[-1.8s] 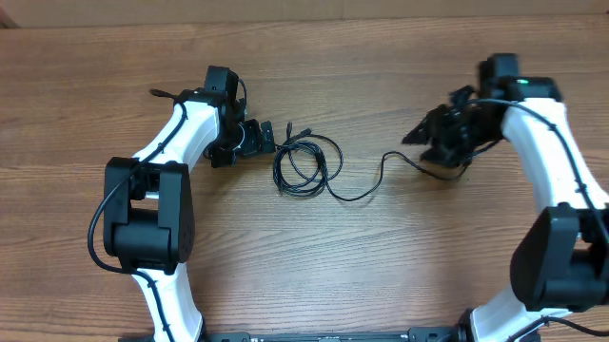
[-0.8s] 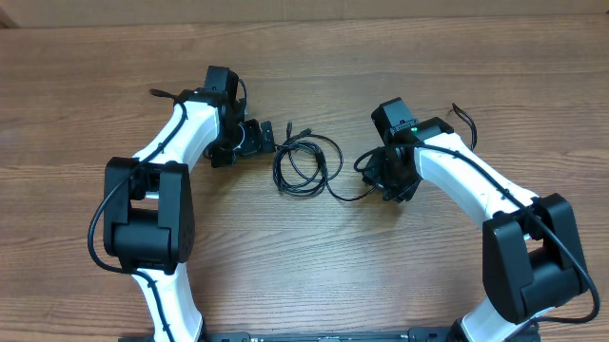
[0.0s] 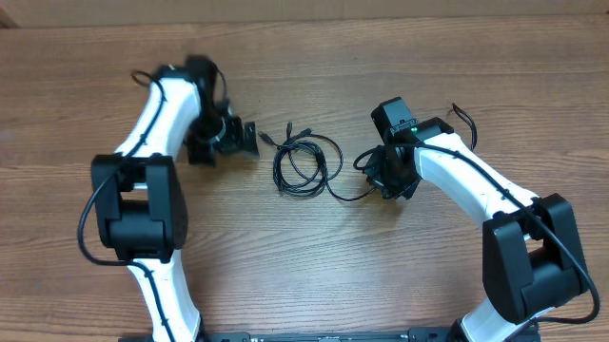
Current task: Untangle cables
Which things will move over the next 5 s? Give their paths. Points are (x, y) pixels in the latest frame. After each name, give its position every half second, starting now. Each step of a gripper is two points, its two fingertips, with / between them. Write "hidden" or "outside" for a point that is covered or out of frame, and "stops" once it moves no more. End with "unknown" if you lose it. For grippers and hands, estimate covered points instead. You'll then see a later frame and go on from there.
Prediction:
coiled black cable bundle: (304, 163) (304, 163) (304, 163) (301, 165) (310, 166) (320, 167) (322, 167) (320, 168) (309, 166) (287, 159) (287, 159)
thin black cable: (381, 163) (381, 163) (381, 163) (380, 164) (387, 167) (393, 169) (398, 169) (399, 169) (402, 165) (411, 158) (462, 139)
robot's left gripper: (218, 166)/(258, 155) (254, 146)/(292, 150) (256, 157)/(283, 162) (273, 163)/(274, 163) (275, 163)/(276, 163) (295, 164)/(296, 164) (298, 164)/(298, 164) (298, 164)/(299, 164) (278, 160)/(278, 160) (254, 159)/(266, 156) (254, 160)/(269, 156)
robot's right gripper: (375, 184)/(384, 189) (374, 183)/(384, 188) (374, 183)/(384, 188) (374, 183)/(384, 189) (356, 185)/(386, 203) (354, 188)/(375, 208) (346, 200)/(364, 219) (357, 204)/(366, 217) (374, 182)/(374, 182) (409, 156)/(409, 156) (479, 135)/(479, 135)

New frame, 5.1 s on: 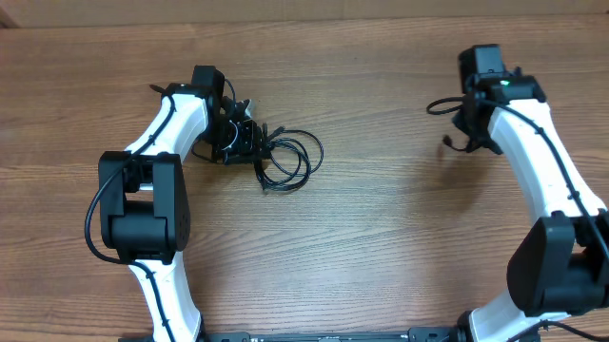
coiled black cable bundle: (287, 159) (287, 159) (290, 159) (293, 159) (295, 160) (299, 160) (302, 156) (303, 155) (302, 165) (301, 179) (300, 193)
thin black cable: (472, 135) (494, 155) (502, 155) (506, 149) (510, 144) stops
robot's left gripper: (254, 160)/(269, 156) (253, 160)/(270, 155) (257, 159)/(265, 156) (259, 158)/(259, 158) (254, 160)/(262, 161) (257, 160)/(262, 160) (262, 153)/(271, 155) (281, 146)/(288, 149) (281, 175)/(281, 175) (275, 186)/(283, 189) (266, 190)/(279, 190)
robot's right gripper: (490, 135)/(490, 135) (507, 131)/(534, 154) (461, 118)/(498, 145) (409, 132)/(446, 154) (369, 137)/(403, 148) (317, 148)/(350, 153) (308, 158)/(330, 162) (313, 160)/(325, 162) (307, 166)/(326, 167) (305, 173)/(322, 172) (314, 187)/(338, 186)

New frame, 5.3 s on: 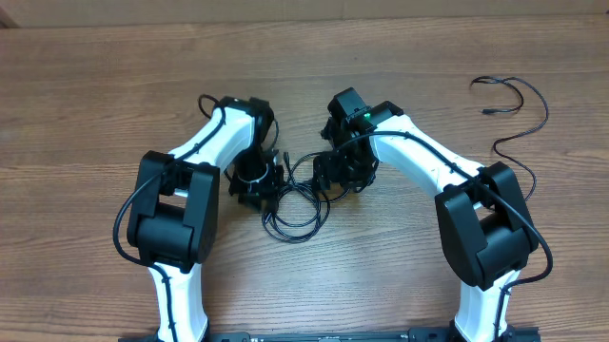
coiled black cable bundle: (299, 201) (291, 178) (285, 165) (285, 163) (254, 195) (248, 211) (256, 202) (266, 189) (283, 175) (293, 175) (295, 176)
robot's left gripper: (262, 212)/(276, 211) (264, 181)/(264, 181) (241, 165)/(261, 169) (252, 172)/(265, 169) (236, 174)/(251, 171) (221, 177)/(223, 176) (216, 170)/(217, 170) (217, 165)/(217, 165) (236, 164)/(236, 164) (250, 165)/(257, 163) (250, 162)/(264, 159)
robot's right gripper: (317, 189)/(342, 185) (312, 186)/(338, 179) (300, 150)/(307, 147) (307, 159)/(307, 159) (279, 211)/(280, 211) (275, 205)/(275, 205) (233, 209)/(234, 208) (263, 183)/(263, 183) (282, 173)/(284, 173) (275, 182)/(280, 180) (300, 141)/(310, 137)

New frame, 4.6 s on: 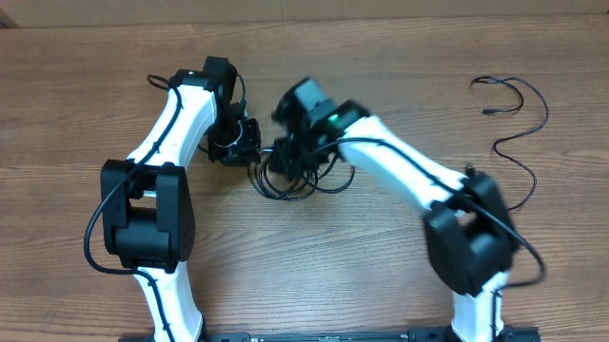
coiled black cable bundle: (294, 176) (295, 176) (297, 176) (298, 176) (295, 178) (291, 186) (300, 190) (303, 190) (306, 190) (306, 186) (288, 190)
robot's left gripper: (248, 163)/(259, 160) (252, 162)/(264, 160) (257, 158)/(272, 155) (255, 157)/(277, 154) (255, 157)/(278, 154) (252, 162)/(265, 162) (278, 158)/(284, 160) (282, 147)/(288, 152) (289, 160)/(295, 164) (279, 158)/(283, 160) (255, 173)/(261, 173)
robot's right gripper: (274, 166)/(284, 164) (298, 145)/(308, 141) (299, 153)/(308, 148) (302, 157)/(310, 152) (302, 157)/(302, 157) (292, 163)/(292, 163) (298, 169)/(298, 169) (297, 166)/(297, 166) (300, 168)/(300, 168) (296, 167)/(296, 167) (290, 169)/(290, 169)

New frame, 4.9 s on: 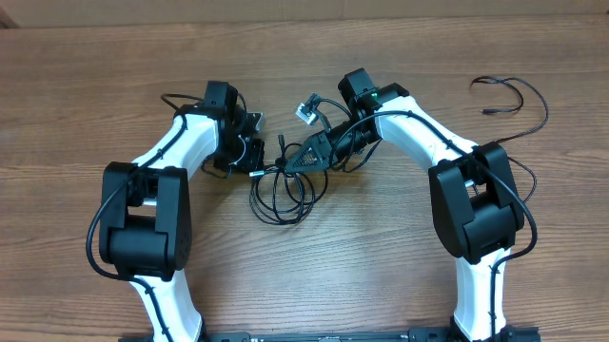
coiled black cable bundle: (287, 188) (292, 198) (294, 201) (289, 201) (288, 202) (290, 202) (293, 202) (299, 189) (306, 166) (308, 174) (308, 174)
robot's left gripper: (256, 169)/(261, 169) (233, 151)/(241, 150) (247, 167)/(249, 167) (273, 157)/(274, 157) (276, 162)/(279, 162) (271, 190)/(271, 190) (277, 165)/(277, 165) (281, 169)/(281, 169) (277, 194)/(277, 194) (278, 163)/(278, 163) (286, 166)/(286, 166)
robot's right gripper: (290, 169)/(290, 169) (289, 169)/(294, 164) (302, 178)/(310, 178) (311, 202)/(311, 202) (302, 190)/(305, 192) (306, 184)/(309, 185) (306, 195)/(306, 195) (295, 211)/(296, 211) (301, 174)/(301, 175) (305, 177)/(311, 179) (303, 175)/(312, 177)

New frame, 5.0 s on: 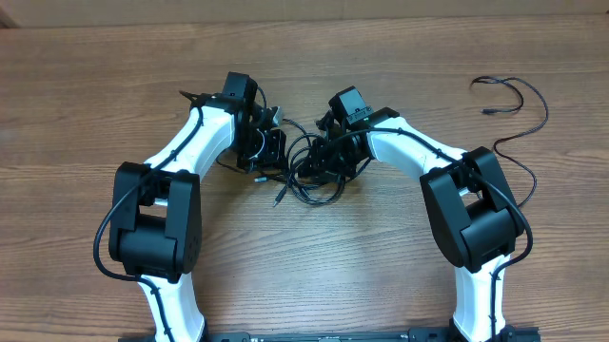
coiled black cable bundle: (308, 174) (308, 174) (309, 174) (311, 175) (313, 176) (318, 177) (320, 178) (321, 177) (327, 169) (331, 166) (332, 167)
robot's left gripper: (286, 166)/(286, 166) (283, 175)/(288, 175) (288, 177)/(288, 177) (286, 180)/(286, 180) (295, 183)/(295, 183) (299, 185)/(299, 185) (302, 186)/(302, 186) (298, 187)/(298, 187) (293, 187)/(294, 187) (303, 180)/(304, 181) (307, 180)/(309, 181)
robot's right gripper: (303, 175)/(312, 177) (305, 175)/(312, 177) (305, 175)/(312, 176) (305, 175)/(312, 176) (300, 176)/(306, 178) (300, 173)/(306, 175) (302, 176)/(303, 177) (305, 177)/(305, 177) (320, 168)/(320, 168) (314, 167)/(323, 171) (322, 169)/(327, 172)

